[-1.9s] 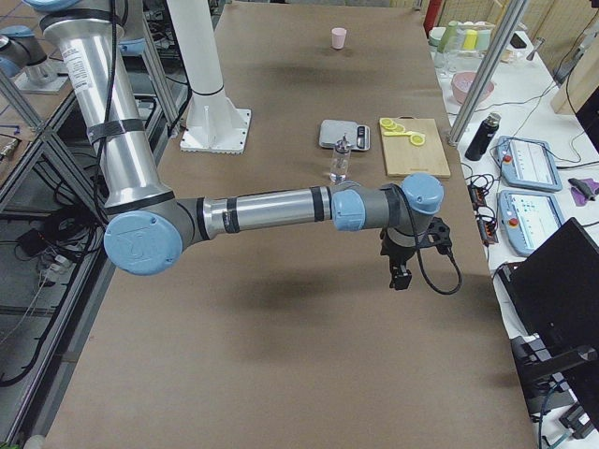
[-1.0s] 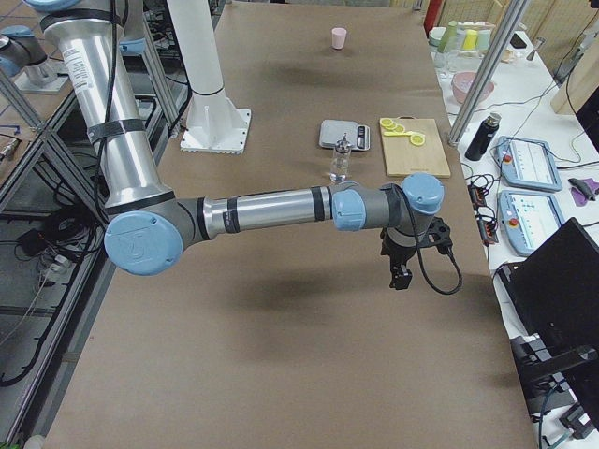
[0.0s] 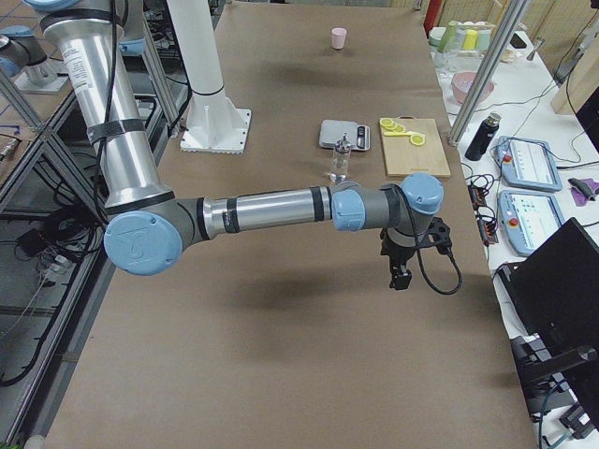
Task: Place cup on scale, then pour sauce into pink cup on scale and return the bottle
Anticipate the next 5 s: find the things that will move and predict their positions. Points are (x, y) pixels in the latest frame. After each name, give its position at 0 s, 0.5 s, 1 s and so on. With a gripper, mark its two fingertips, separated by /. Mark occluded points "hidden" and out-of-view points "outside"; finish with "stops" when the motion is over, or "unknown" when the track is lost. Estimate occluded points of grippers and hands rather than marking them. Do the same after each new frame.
pink cup: (339, 38) (339, 38) (339, 38) (339, 38) (339, 38) (339, 38) (339, 38) (339, 38) (339, 38) (340, 43) (342, 55)
robot's left gripper: outside outside/(353, 3) (359, 9)/(356, 16) (358, 15)/(354, 23) (351, 18)/(347, 26) (348, 20)/(344, 27) (347, 25)/(342, 32) (346, 28)/(342, 34) (345, 30)/(342, 35) (343, 33)/(342, 35) (345, 36)/(344, 36)
robot's right gripper: (384, 256)/(393, 286) (384, 258)/(393, 288) (384, 259)/(393, 289) (380, 256)/(389, 286) (356, 251)/(364, 280) (346, 242)/(353, 269) (344, 227)/(352, 253) (343, 213)/(351, 238) (337, 202)/(345, 226) (334, 194)/(341, 217) (331, 190)/(339, 213)

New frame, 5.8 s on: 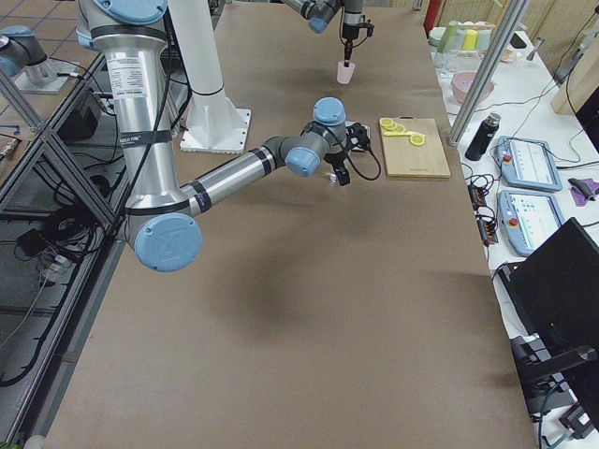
pink cup: (345, 73) (339, 78) (332, 82) (327, 89) (322, 97) (318, 104) (326, 106) (333, 108) (339, 109) (342, 111) (344, 111)
robot's left gripper: (348, 64)/(348, 65) (338, 77)/(338, 77) (332, 77)/(332, 77) (327, 84)/(327, 84) (321, 92)/(321, 92) (317, 99)/(317, 99) (326, 103)/(326, 104) (336, 103)/(336, 103) (340, 105)/(340, 105) stops
robot's right gripper: (332, 166)/(343, 186) (328, 158)/(338, 177) (324, 154)/(334, 172) (321, 151)/(331, 169) (327, 147)/(337, 164) (331, 147)/(341, 164) (333, 149)/(343, 165) (336, 147)/(346, 163) (338, 145)/(348, 161) stops

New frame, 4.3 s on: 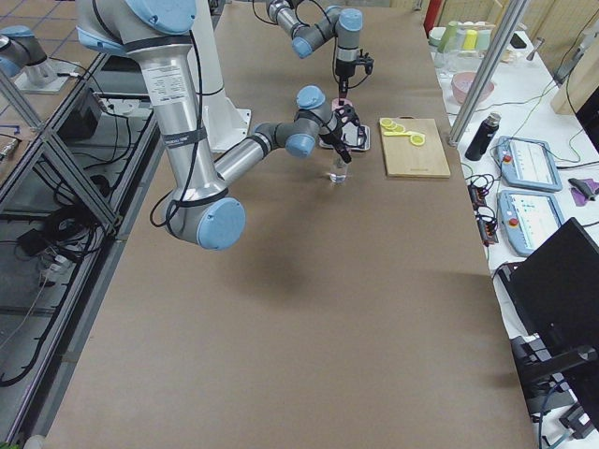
clear glass sauce bottle: (341, 161) (341, 161) (341, 161) (341, 161) (341, 161) (341, 161) (341, 160) (341, 159) (342, 157) (344, 152) (346, 148)
robot's left gripper: (341, 105)/(341, 106) (342, 105)/(342, 106) (345, 106)/(345, 106) (347, 109)/(347, 109) (346, 110)/(346, 110) (343, 113)/(343, 114) (342, 114)/(342, 114) (343, 114)/(342, 115) (343, 110)/(342, 115) (343, 96)/(342, 106) (345, 76)/(344, 83)

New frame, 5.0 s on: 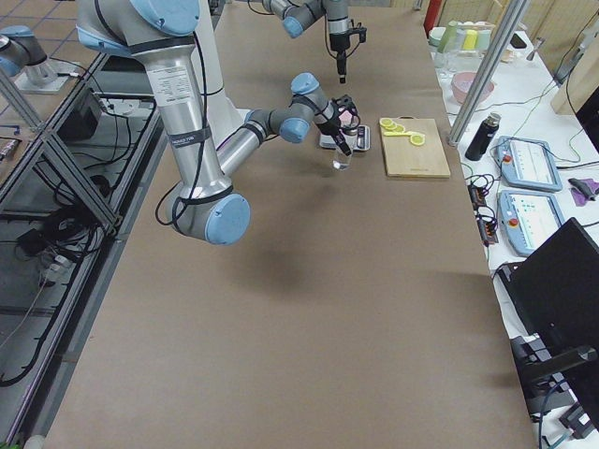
clear glass sauce bottle: (345, 148) (348, 145) (349, 139) (348, 132) (348, 127) (349, 125) (352, 129) (354, 132) stops
robot's left gripper: (345, 77)/(343, 84) (350, 61)/(348, 69) (358, 44)/(355, 52) (359, 33)/(356, 41) (358, 25)/(356, 35) (358, 24)/(356, 33) (356, 24)/(353, 33) (354, 21)/(352, 30) (355, 12)/(353, 19) (356, 3)/(354, 9) outside/(355, 3)
robot's right gripper: (343, 144)/(349, 154) (347, 145)/(353, 154) (346, 139)/(352, 145) (345, 134)/(352, 137) (343, 131)/(351, 132) (345, 129)/(353, 129) (347, 135)/(356, 133) (351, 137)/(360, 132) stops

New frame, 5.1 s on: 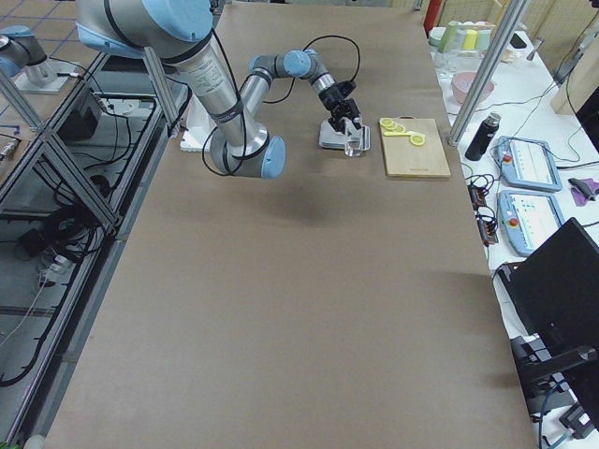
clear glass sauce bottle: (353, 136) (352, 134) (352, 131) (352, 130) (350, 131) (348, 132) stops
robot's left gripper: outside/(355, 1) outside outside outside outside stops
robot's right gripper: (350, 139)/(360, 131) (349, 138)/(358, 129) (349, 135)/(358, 125) (350, 135)/(359, 124) (349, 137)/(358, 127) (345, 139)/(354, 127) (343, 136)/(352, 124) stops

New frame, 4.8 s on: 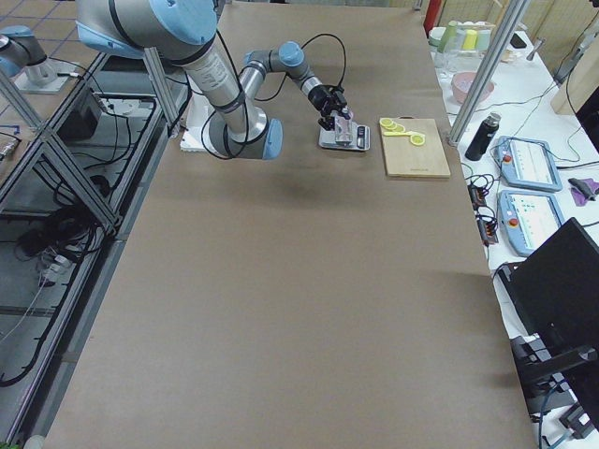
clear glass sauce bottle: (343, 128) (352, 131) (361, 134) (372, 139) (390, 152) (408, 166) (399, 199) (385, 217) (370, 235) (361, 246) (361, 248)
robot's right gripper: (341, 134)/(349, 121) (343, 133)/(350, 121) (353, 132)/(360, 123) (368, 140)/(377, 136) (387, 141)/(397, 144) (403, 160)/(414, 168) (399, 191)/(408, 202) (380, 218)/(388, 232) (363, 234)/(370, 250) (359, 239)/(365, 256) (361, 241)/(368, 257)

